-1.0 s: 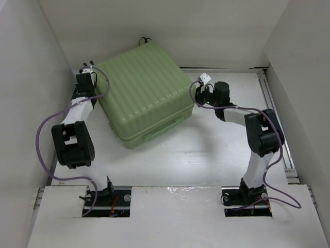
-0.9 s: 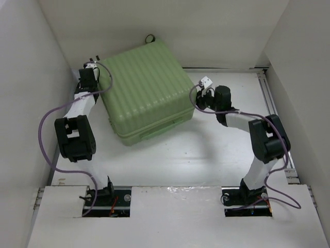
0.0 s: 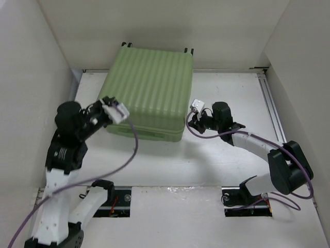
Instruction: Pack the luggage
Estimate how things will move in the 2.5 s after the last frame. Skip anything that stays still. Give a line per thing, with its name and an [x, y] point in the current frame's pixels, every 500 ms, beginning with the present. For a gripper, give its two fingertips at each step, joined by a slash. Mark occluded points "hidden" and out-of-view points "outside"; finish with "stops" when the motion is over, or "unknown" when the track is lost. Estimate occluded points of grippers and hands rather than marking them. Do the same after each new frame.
green hard-shell suitcase: [147, 95] [147, 95] [148, 94] [150, 93] [152, 92] [153, 91]
robot's left gripper: [117, 98]/[121, 103] [130, 136]/[130, 142] [132, 107]/[136, 114] [93, 82]/[101, 83] [81, 93]/[90, 93] [80, 120]/[89, 119]
robot's right gripper: [187, 124]/[187, 124] [188, 123]/[188, 123] [191, 120]/[191, 120] [199, 113]/[199, 113] [218, 106]/[227, 101] [254, 100]/[274, 98]

